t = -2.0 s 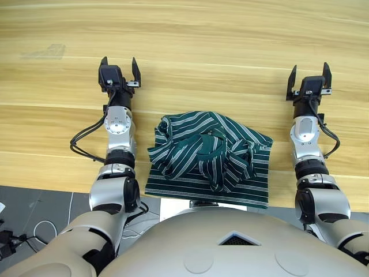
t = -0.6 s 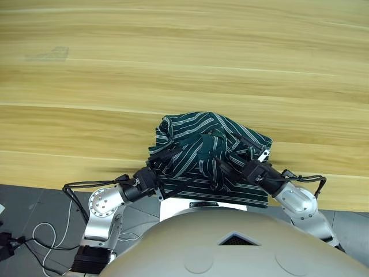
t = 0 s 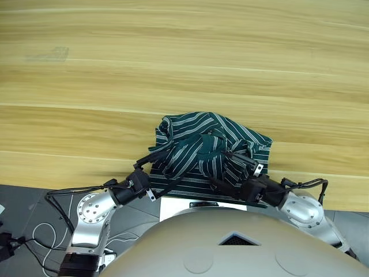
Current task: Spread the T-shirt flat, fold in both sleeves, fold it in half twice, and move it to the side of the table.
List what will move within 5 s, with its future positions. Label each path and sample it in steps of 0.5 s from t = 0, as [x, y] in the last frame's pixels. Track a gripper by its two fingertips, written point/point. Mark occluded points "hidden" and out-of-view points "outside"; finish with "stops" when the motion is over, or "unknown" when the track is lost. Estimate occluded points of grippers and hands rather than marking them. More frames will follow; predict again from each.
green striped T-shirt: [209, 159] [209, 159] [209, 159] [209, 159] [209, 159] [209, 159] [209, 159] [209, 159] [211, 148] [213, 56] [213, 38]
left gripper: [170, 151]/[182, 178] [165, 158]/[176, 182] [170, 160]/[175, 174] [173, 157]/[175, 162] [177, 155]/[178, 157] [180, 154]/[181, 156] [181, 153]/[182, 155] [177, 149]/[178, 151] [166, 104]/[167, 107] [149, 12]/[150, 15] outside
right gripper: [209, 178]/[221, 152] [205, 183]/[218, 156] [204, 184]/[216, 159] [218, 191]/[230, 168] [223, 193]/[235, 174] [221, 188]/[228, 177] [226, 180]/[227, 177] [251, 167]/[252, 164] [263, 105]/[264, 102] [279, 10]/[281, 7] outside

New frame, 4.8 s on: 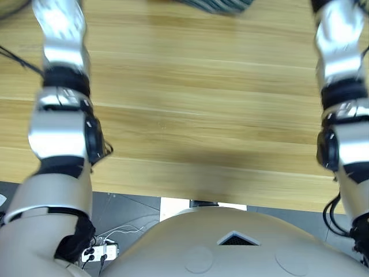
green striped T-shirt: [214, 2] [210, 92] [208, 99] [209, 99] [208, 98] [209, 98] [211, 98] [214, 99] [213, 100] [209, 99] [206, 99]
left gripper: outside [169, 146]/[170, 148] [147, 151]/[155, 159] [105, 94]/[129, 113] [171, 61]/[186, 85] [193, 68]/[204, 89] [195, 70]/[206, 91] [196, 70]/[207, 90] [195, 72]/[205, 91] [190, 76]/[200, 94] [186, 78]/[197, 96]
right gripper: outside [251, 142]/[253, 140] [270, 159]/[274, 152] [294, 122]/[309, 104] [240, 113]/[247, 93] [225, 138]/[228, 118] [232, 142]/[232, 123] [240, 139]/[238, 120] [245, 131]/[244, 112] [247, 116]/[251, 98] [248, 108]/[255, 90]

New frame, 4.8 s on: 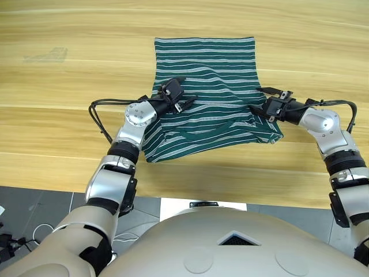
green striped T-shirt: [206, 99] [206, 100] [206, 100] [207, 102] [208, 103] [210, 112] [209, 112] [209, 112] [209, 111] [199, 112] [190, 114]
left gripper: [186, 78]/[197, 96] [185, 78]/[197, 96] [184, 78]/[197, 96] [185, 79]/[198, 97] [187, 78]/[200, 96] [190, 76]/[203, 93] [187, 83]/[200, 101] [168, 95]/[182, 115] [136, 116]/[153, 136] [114, 122]/[130, 143] [94, 103]/[114, 120]
right gripper: [248, 107]/[256, 89] [247, 111]/[255, 92] [246, 115]/[254, 95] [243, 136]/[241, 118] [235, 147]/[237, 128] [234, 184]/[236, 165] [223, 132]/[230, 114] [220, 104]/[230, 87] [232, 85]/[249, 69] [277, 53]/[303, 38] [277, 72]/[301, 61]

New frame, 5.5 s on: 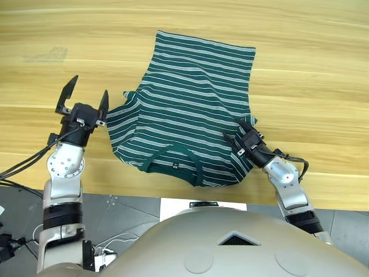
green striped T-shirt: [190, 114] [211, 114] stops
left gripper: [78, 75]/[107, 89] [63, 72]/[96, 83] [85, 112]/[102, 128] [112, 121]/[118, 137] [134, 114]/[135, 128] [140, 121]/[138, 124] [136, 118]/[136, 121] [149, 119]/[150, 122] [175, 119]/[175, 121] [173, 120]/[177, 133] [166, 91]/[180, 108]
right gripper: [222, 132]/[236, 119] [254, 123]/[269, 110] [279, 71]/[304, 57] [331, 34]/[361, 26] [326, 47]/[353, 42] [321, 47]/[347, 43] [309, 56]/[334, 51] [307, 58]/[332, 53] [298, 62]/[322, 56] [299, 57]/[324, 51] [308, 132]/[323, 118]

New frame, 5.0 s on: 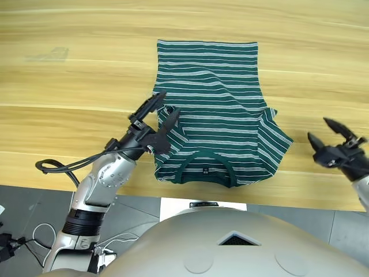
left gripper: [166, 91]/[180, 108] [118, 40]/[142, 59] [121, 39]/[145, 57] [123, 45]/[147, 63] [126, 54]/[149, 69] [133, 60]/[155, 75] [134, 61]/[154, 76] [132, 66]/[152, 80] [134, 65]/[155, 79] [141, 63]/[160, 78] [142, 65]/[162, 79]
right gripper: [308, 132]/[323, 118] [287, 148]/[296, 135] [280, 143]/[284, 132] [273, 139]/[274, 132] [262, 134]/[262, 130] [246, 140]/[246, 138] [235, 139]/[242, 127] [248, 124]/[262, 103] [253, 114]/[268, 94] [245, 122]/[259, 103] [255, 121]/[272, 104]

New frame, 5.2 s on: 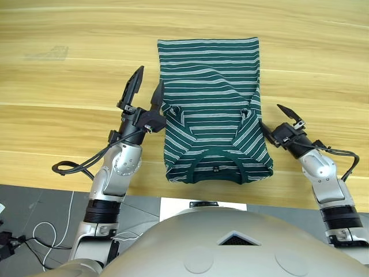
green striped T-shirt: [213, 111] [209, 113] [209, 113] [209, 113] [209, 113] [208, 114] [205, 120] [203, 121] [203, 103] [203, 85] [202, 71]
left gripper: [143, 66]/[163, 80] [122, 113]/[130, 127] [163, 155]/[160, 169] [165, 158]/[163, 168] [167, 162]/[166, 167] [169, 166]/[168, 168] [167, 172]/[167, 175] [165, 169]/[165, 171] [157, 123]/[161, 125] [150, 77]/[157, 78] [144, 40]/[153, 42]
right gripper: [259, 120]/[277, 104] [307, 109]/[329, 89] [267, 167]/[269, 147] [263, 167]/[265, 153] [260, 166]/[261, 159] [256, 166]/[257, 164] [255, 169]/[256, 167] [253, 163]/[254, 160] [249, 120]/[252, 117] [245, 77]/[249, 73] [242, 43]/[247, 38]

